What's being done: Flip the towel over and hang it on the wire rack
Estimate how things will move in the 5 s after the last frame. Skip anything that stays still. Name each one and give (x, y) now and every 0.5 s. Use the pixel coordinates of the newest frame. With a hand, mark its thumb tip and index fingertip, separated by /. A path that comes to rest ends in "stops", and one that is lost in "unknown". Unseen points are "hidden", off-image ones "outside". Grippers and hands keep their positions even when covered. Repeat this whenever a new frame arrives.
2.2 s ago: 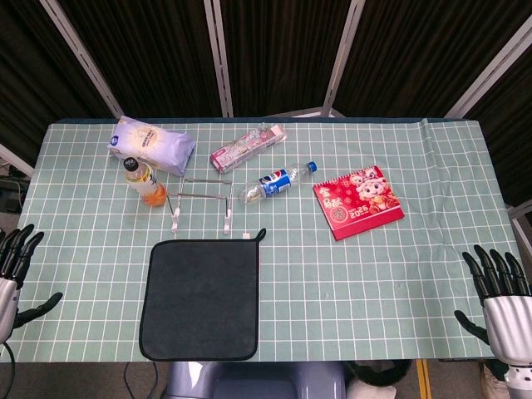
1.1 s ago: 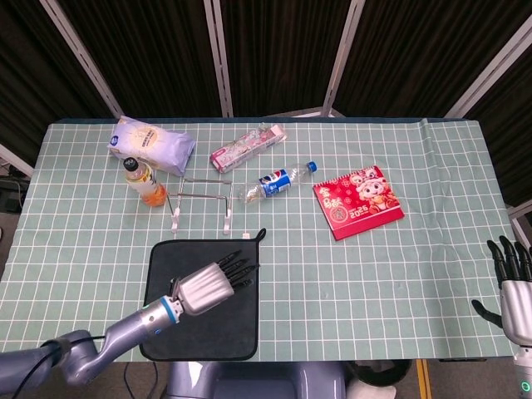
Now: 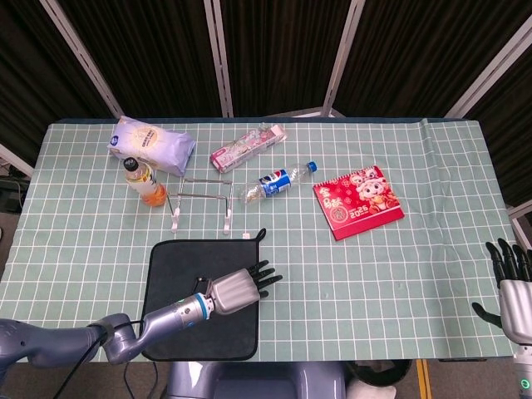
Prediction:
dark gray and blue towel: (201, 299) (201, 299) (201, 299) (201, 299) (200, 299) (199, 299) (197, 299) (191, 299) (183, 299) (176, 299) (172, 299)
left hand: (254, 296)/(268, 293) (256, 294)/(271, 291) (256, 292)/(268, 290) (255, 291)/(265, 289) (252, 290)/(262, 288) (250, 290)/(259, 288) (243, 290)/(252, 288) (221, 291)/(228, 289) (191, 294)/(199, 290) (163, 294)/(172, 289) (152, 293)/(161, 289)
right hand: (474, 304)/(487, 243) (473, 305)/(487, 243) (473, 306)/(486, 244) (473, 306)/(486, 244) (472, 306)/(486, 245) (472, 307)/(485, 245) (470, 308)/(484, 246) (468, 310)/(480, 247) (465, 311)/(476, 250) stops

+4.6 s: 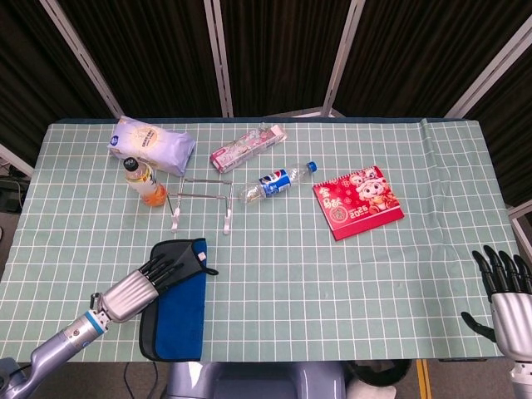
left hand: (158, 293)/(167, 288) (150, 293)/(159, 289) (146, 293)/(156, 289) (140, 293)/(158, 274) (147, 287)/(176, 254) (181, 275)/(200, 260) (191, 273)/(204, 265) (190, 271)/(201, 265) (177, 265)/(192, 257) (149, 261)/(167, 232) (155, 264)/(173, 232)

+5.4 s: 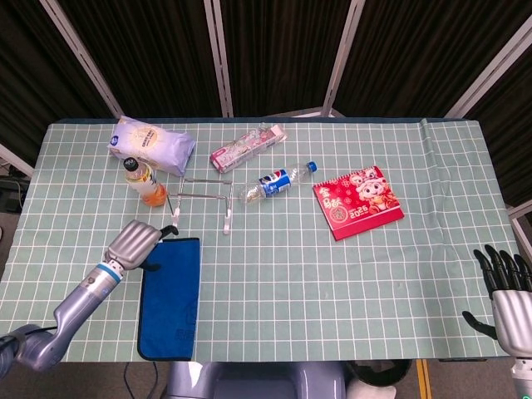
dark gray and blue towel: (169, 298) (169, 298) (169, 298) (169, 298) (170, 298) (171, 295) (177, 281) (186, 245) (186, 202) (189, 192) (195, 195)
left hand: (159, 267)/(177, 233) (177, 254)/(190, 230) (183, 254)/(193, 233) (188, 255)/(196, 239) (187, 256)/(193, 244) (178, 257)/(184, 249) (171, 256)/(178, 246) (163, 240)/(172, 228) (163, 201)/(173, 189) (180, 179)/(189, 168) (191, 174)/(201, 163)
right hand: (464, 313)/(475, 251) (466, 309)/(478, 248) (468, 308)/(480, 246) (467, 308)/(480, 246) (467, 308)/(480, 246) (467, 309)/(479, 247) (467, 311)/(480, 249) (469, 311)/(486, 248) (474, 308)/(492, 246) (476, 306)/(494, 243) (477, 305)/(494, 242)

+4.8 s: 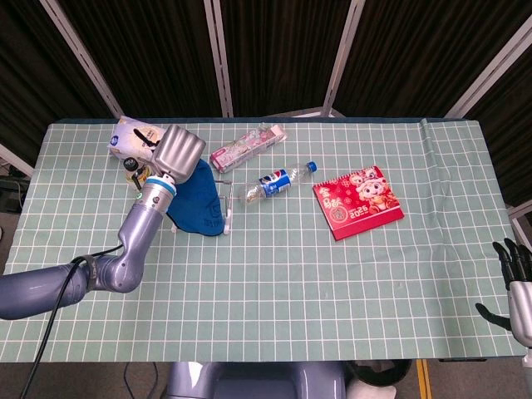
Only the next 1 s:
dark gray and blue towel: (193, 193) (198, 198) (199, 208)
left hand: (188, 172)/(197, 162) (199, 177)/(208, 166) (209, 186)/(224, 138)

